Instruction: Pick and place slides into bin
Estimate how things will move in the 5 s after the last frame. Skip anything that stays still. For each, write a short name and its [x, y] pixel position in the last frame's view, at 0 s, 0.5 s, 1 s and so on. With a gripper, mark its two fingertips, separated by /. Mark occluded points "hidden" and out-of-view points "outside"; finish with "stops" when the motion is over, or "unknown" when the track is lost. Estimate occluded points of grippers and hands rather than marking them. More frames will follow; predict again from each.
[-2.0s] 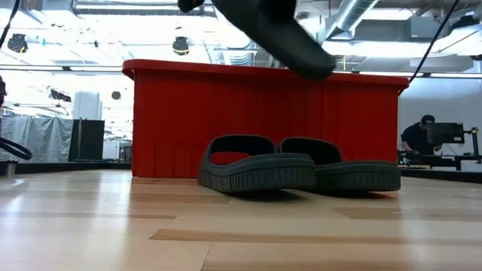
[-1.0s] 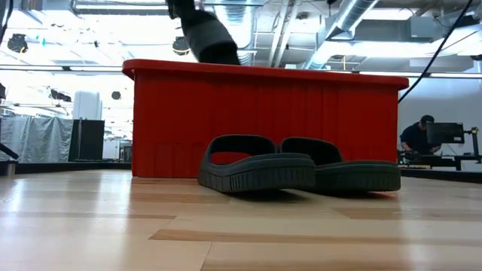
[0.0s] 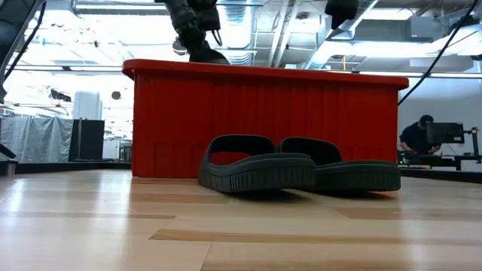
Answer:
robot's left gripper: [208, 66]/[207, 65] [214, 85]/[213, 84] [222, 88]/[221, 88] [219, 101]/[219, 101] [220, 101]/[219, 101] [220, 101]/[218, 102] [220, 103]/[217, 104] [219, 121]/[216, 124] [220, 117]/[217, 120] stops

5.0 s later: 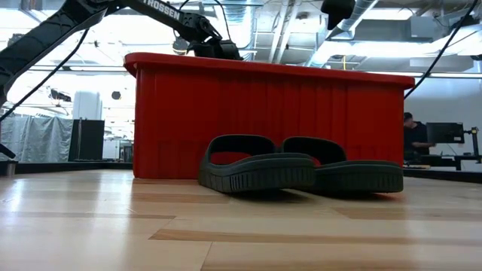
robot's left gripper: [219, 117]/[215, 120] [221, 117]/[219, 119] [217, 117]/[216, 120] [217, 115]/[215, 119] [211, 116]/[210, 120] [223, 74]/[226, 72] outside outside outside outside outside
robot's right gripper: [329, 30]/[334, 17] [329, 30]/[334, 17] [329, 30]/[334, 17] [329, 30]/[334, 17] [329, 30]/[334, 17] [328, 31]/[333, 20] [321, 21]/[329, 14] outside outside outside outside

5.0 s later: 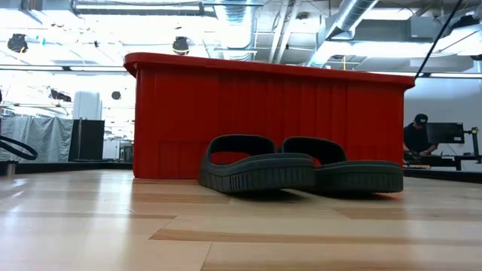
black slide sandal: [340, 169] [340, 169] [340, 169] [340, 169] [340, 170] [348, 169] [371, 163] [393, 156] [362, 107] [318, 48] [285, 8]
robot's right gripper: outside outside/[388, 15] [394, 25]/[367, 42] [391, 127]/[362, 123] [383, 216]/[356, 196] [372, 222]/[363, 216] [369, 205]/[367, 204] [443, 167]/[441, 167] outside outside outside

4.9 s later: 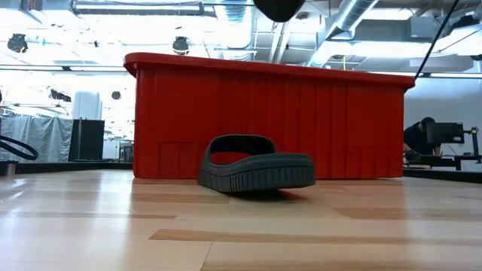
black slide sandal: [282, 0] [295, 38] [307, 77] hidden hidden hidden hidden hidden hidden hidden hidden
robot's right gripper: outside outside [310, 47]/[310, 47] [323, 89]/[323, 89] [322, 112]/[322, 112] [322, 141]/[322, 141] [323, 143]/[319, 143] [325, 142]/[319, 143] [325, 127]/[319, 127] [319, 84]/[314, 79] outside/[291, 0]

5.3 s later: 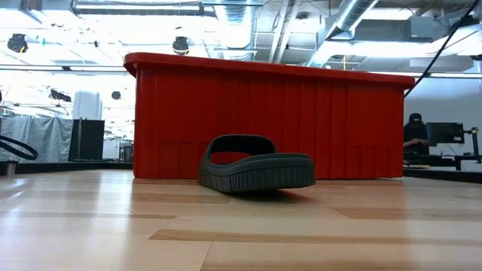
robot's right gripper: outside outside outside outside [302, 19]/[287, 48] [294, 80]/[273, 100] [289, 129]/[265, 142] [302, 167]/[270, 174] [282, 227]/[259, 221] [258, 225]/[256, 224] [264, 223]/[263, 223]

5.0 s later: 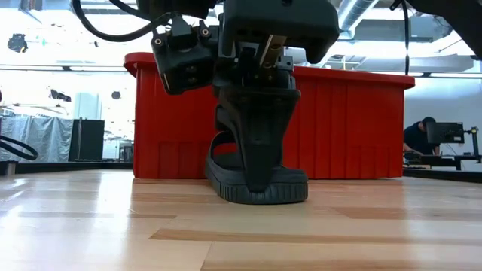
black slide sandal: [255, 173] [255, 160] [285, 114] [298, 40] [270, 0] [258, 0] [273, 10] [279, 50] hidden hidden hidden
robot's right gripper: [264, 223]/[263, 223] [266, 169]/[266, 169] [365, 60]/[365, 60] outside outside outside outside [294, 14]/[294, 14] [290, 58]/[290, 58] [277, 90]/[277, 90] [279, 119]/[279, 119]

